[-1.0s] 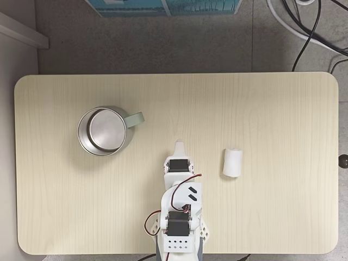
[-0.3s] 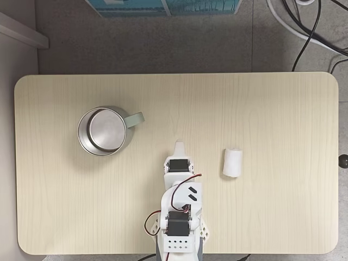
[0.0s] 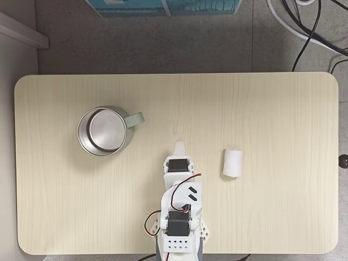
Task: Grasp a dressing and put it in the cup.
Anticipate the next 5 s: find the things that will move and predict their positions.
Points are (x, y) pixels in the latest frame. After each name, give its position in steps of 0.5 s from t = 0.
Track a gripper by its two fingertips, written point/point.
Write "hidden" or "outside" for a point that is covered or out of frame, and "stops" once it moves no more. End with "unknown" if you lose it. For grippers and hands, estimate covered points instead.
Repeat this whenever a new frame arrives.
white gauze roll: (233, 163) (233, 163) (233, 163) (233, 163) (233, 163) (233, 163) (233, 159) (209, 144) (155, 134) (107, 130) (101, 126)
white robot gripper: (179, 141)/(179, 143) (188, 147)/(184, 156) (210, 157)/(196, 164) (239, 170)/(214, 169) (247, 167)/(223, 164) (241, 167)/(222, 163) (240, 162)/(223, 157) (217, 146)/(200, 143) (163, 134)/(146, 138) (115, 127)/(100, 136) (110, 124)/(94, 134)

